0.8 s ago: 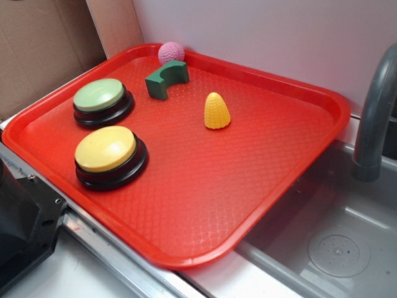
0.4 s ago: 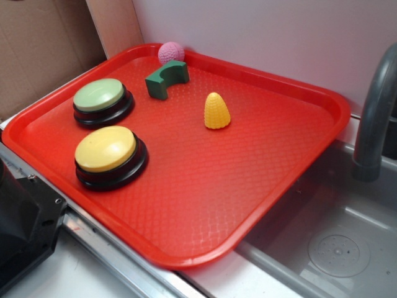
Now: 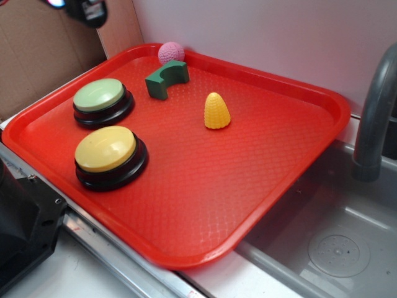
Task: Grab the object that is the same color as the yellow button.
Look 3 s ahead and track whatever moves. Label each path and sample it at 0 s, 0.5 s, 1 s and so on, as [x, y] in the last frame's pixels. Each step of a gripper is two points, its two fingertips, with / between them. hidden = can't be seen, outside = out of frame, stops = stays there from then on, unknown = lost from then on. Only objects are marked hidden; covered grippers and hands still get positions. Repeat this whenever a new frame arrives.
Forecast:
yellow toy corn: [217, 112] [217, 112] [217, 112] [218, 113] [221, 114] [169, 48] [138, 8]
robot's right gripper: [73, 9]/[103, 23] [103, 7]/[131, 22] [176, 39]/[198, 60] [214, 96]/[228, 125] [223, 124]/[233, 144] [177, 67]/[194, 85] outside/[137, 13]

